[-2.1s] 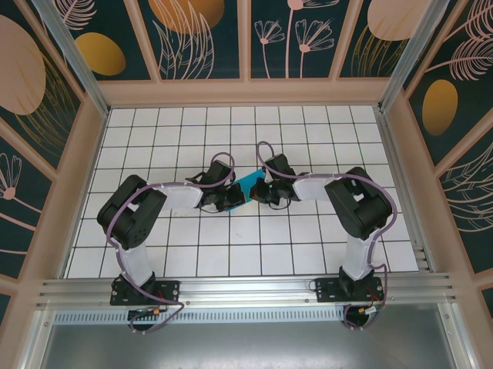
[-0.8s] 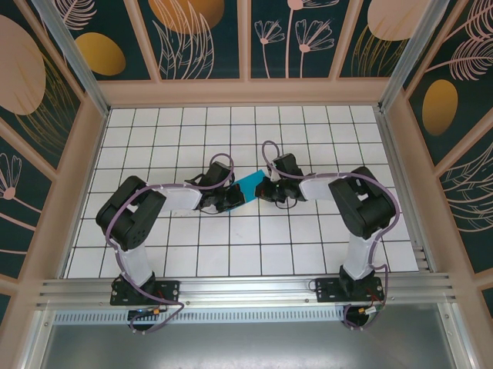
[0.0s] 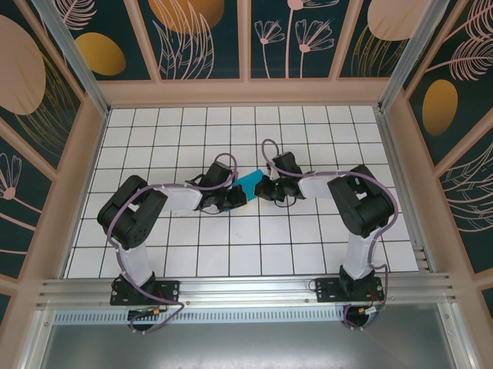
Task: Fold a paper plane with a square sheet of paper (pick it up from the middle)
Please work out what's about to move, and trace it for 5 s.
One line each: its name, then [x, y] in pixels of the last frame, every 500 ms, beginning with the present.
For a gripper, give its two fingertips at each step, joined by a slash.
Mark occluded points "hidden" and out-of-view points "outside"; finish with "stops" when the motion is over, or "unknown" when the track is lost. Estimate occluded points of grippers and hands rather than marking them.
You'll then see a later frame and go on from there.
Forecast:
robot's left gripper: [245, 202]/[246, 202] [241, 205]/[241, 205] [228, 212]/[229, 212] [240, 192]/[241, 192] [238, 204]/[238, 204] [233, 208]/[234, 207] [227, 213]/[227, 213] [232, 200]/[233, 200] [232, 207]/[233, 207] stops
robot's right gripper: [255, 193]/[256, 193] [256, 193]/[256, 193] [256, 193]/[256, 193] [256, 193]/[256, 193] [256, 193]/[256, 193] [256, 193]/[256, 194] [256, 193]/[256, 194] [256, 192]/[256, 192] [249, 190]/[250, 190] [242, 198]/[242, 198] [265, 183]/[265, 183]

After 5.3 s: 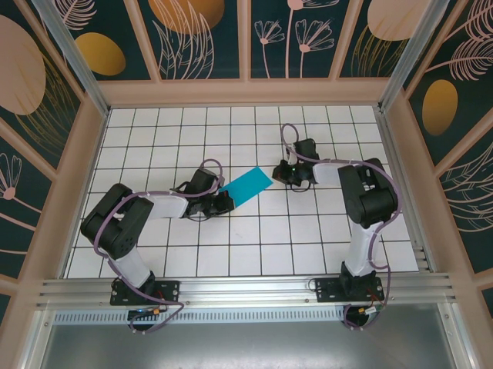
robot's left gripper: [232, 207]/[233, 207] [215, 175]/[222, 171] [182, 174]/[194, 165] [176, 175]/[193, 163] [176, 170]/[196, 159] [183, 173]/[202, 163] [201, 187]/[218, 176] [215, 197]/[231, 187] [222, 197]/[237, 188] stops
robot's right gripper: [273, 176]/[274, 176] [248, 179]/[254, 180] [225, 183]/[227, 184] [227, 195]/[231, 194] [247, 182]/[259, 184] [251, 176]/[262, 179] [247, 170]/[257, 173] [249, 171]/[258, 173] stops

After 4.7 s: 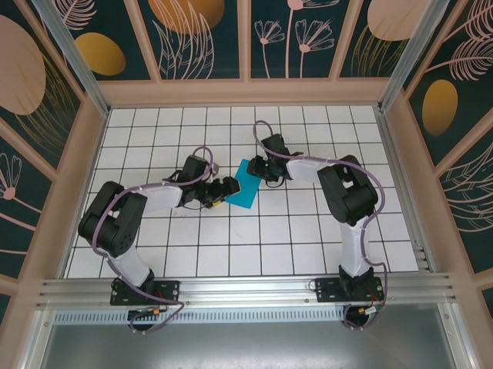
robot's left gripper: [224, 199]/[239, 190] [224, 199]/[239, 190] [224, 199]/[238, 192] [232, 196]/[243, 189] [237, 194]/[247, 186] [239, 192]/[249, 184] [240, 191]/[246, 187] [241, 191]/[242, 189] stops
robot's right gripper: [251, 171]/[259, 174] [251, 171]/[259, 174] [251, 171]/[259, 174] [251, 171]/[259, 174] [252, 171]/[258, 174] [255, 177]/[260, 180] [247, 187]/[252, 189] [246, 186]/[249, 187] stops

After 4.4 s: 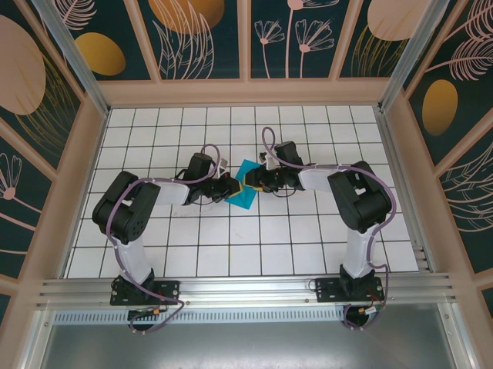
robot's right gripper: [244, 183]/[249, 185] [243, 183]/[249, 186] [246, 185]/[247, 186] [252, 186]/[253, 186] [256, 186]/[256, 186] stops

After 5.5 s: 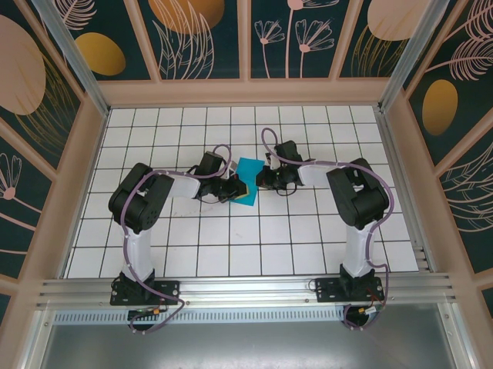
robot's left gripper: [248, 193]/[248, 193] [247, 193]/[247, 193] [247, 193]/[247, 192] [247, 193]/[247, 192] [247, 182]/[248, 181] [245, 180]/[245, 180] stops
robot's right gripper: [257, 183]/[257, 184] [256, 183]/[259, 184] [256, 180]/[258, 181] [255, 187]/[257, 187] [255, 186]/[257, 186] [255, 186]/[257, 186] [256, 186]/[257, 186] [250, 186]/[251, 186] [246, 195]/[248, 195] [248, 199]/[250, 199] [250, 201]/[251, 201]

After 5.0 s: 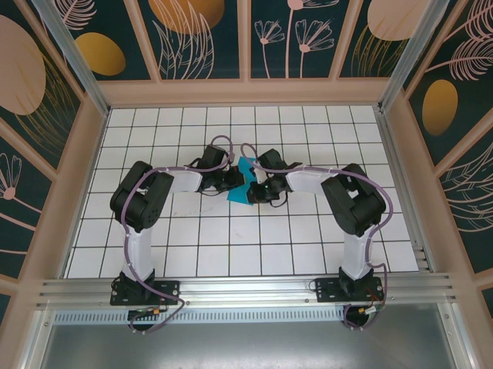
robot's left gripper: [243, 182]/[243, 182] [243, 182]/[243, 182] [243, 182]/[243, 182] [243, 183]/[243, 182] [243, 183]/[243, 182] [243, 183]/[244, 182] [245, 182]/[246, 182] [247, 190]/[247, 190] [246, 190]/[246, 190] [234, 180]/[235, 180] [224, 168]/[224, 168]

